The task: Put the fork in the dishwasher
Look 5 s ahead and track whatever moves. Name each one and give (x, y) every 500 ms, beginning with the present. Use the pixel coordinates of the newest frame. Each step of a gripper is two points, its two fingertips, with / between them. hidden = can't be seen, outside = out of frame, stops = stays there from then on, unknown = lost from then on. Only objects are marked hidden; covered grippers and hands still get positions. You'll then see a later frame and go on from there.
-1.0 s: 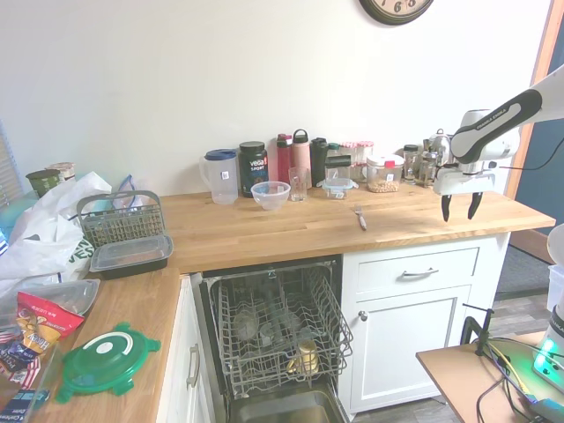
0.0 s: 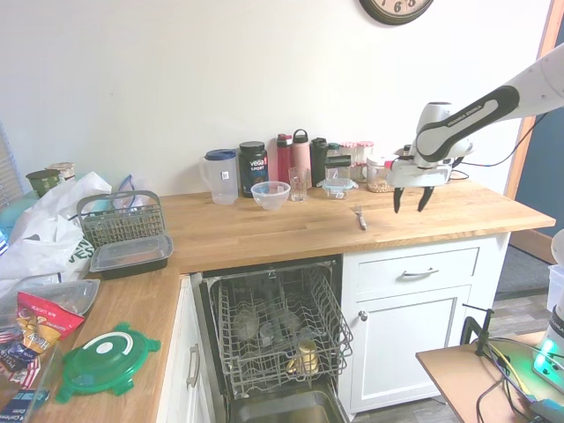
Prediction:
metal fork: (360, 217) (360, 217) (360, 217) (360, 217) (362, 217) (363, 216) (375, 217) (395, 222) (382, 266) (358, 300) (320, 331)
robot gripper: (397, 212)/(420, 211) (361, 214)/(384, 213) (355, 216)/(377, 217) (356, 222)/(370, 222) (359, 224)/(366, 224) (361, 224)/(366, 224) (375, 223)/(380, 223) (397, 228)/(403, 226) (383, 272)/(389, 269) (361, 306)/(366, 302) (320, 336)/(324, 331)

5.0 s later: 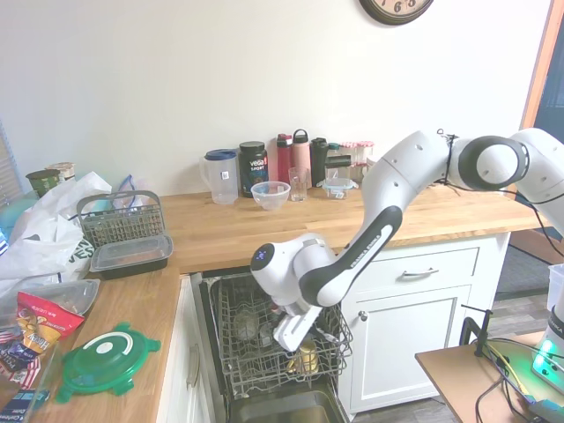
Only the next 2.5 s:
metal fork: (320, 331) (304, 323) (303, 324) (302, 332) (301, 341) (300, 351)
robot gripper: (320, 336)/(324, 331) (304, 328)/(308, 323) (298, 327)/(305, 320) (291, 325)/(300, 315) (282, 321)/(294, 309) (273, 317)/(288, 303)

